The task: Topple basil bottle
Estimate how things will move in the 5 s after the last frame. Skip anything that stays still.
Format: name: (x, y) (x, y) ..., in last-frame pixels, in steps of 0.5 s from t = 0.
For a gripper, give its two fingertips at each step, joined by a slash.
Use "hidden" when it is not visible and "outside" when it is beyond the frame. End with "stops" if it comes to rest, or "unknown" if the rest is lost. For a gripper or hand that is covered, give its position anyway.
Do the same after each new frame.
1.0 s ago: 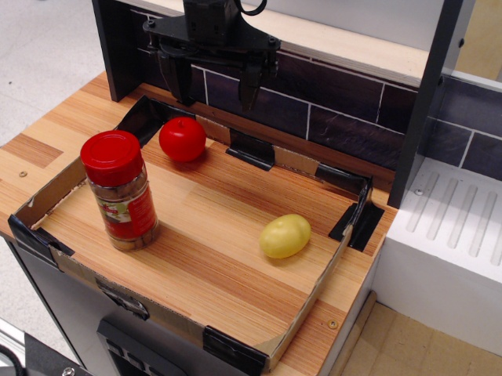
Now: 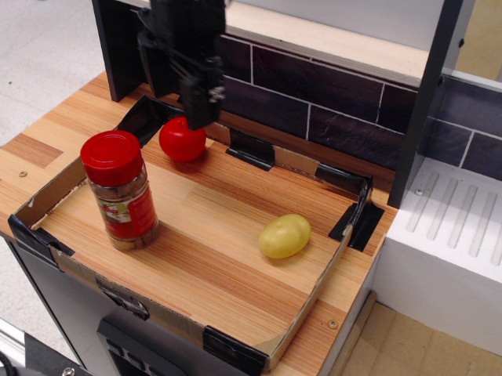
basil bottle with red cap: (122, 192) (122, 192) (122, 192) (121, 192) (116, 191) (113, 192) (111, 196) (82, 179) (100, 177) (97, 191) (94, 204)
black robot gripper: (159, 94)/(200, 127) (145, 104)/(173, 146) (126, 122)/(149, 168) (115, 132)/(136, 178) (110, 138)/(127, 178) (102, 150)/(113, 187) (98, 155)/(106, 191) (81, 141)/(81, 177) (107, 145)/(107, 183) (123, 169)/(122, 207) (139, 193)/(138, 231)

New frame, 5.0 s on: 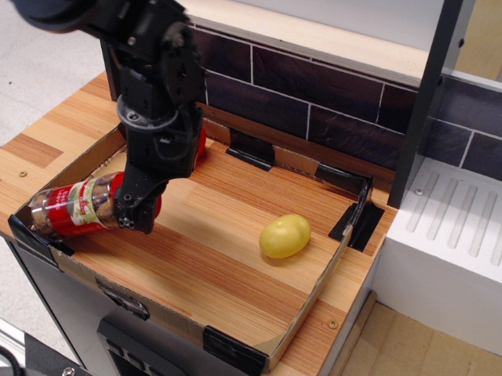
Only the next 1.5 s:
basil bottle with red cap: (94, 204) (105, 213) (109, 214) (109, 215)
black robot gripper: (139, 193)/(138, 231) (149, 197)/(153, 238) (137, 177)/(144, 226) (125, 130)/(132, 177)

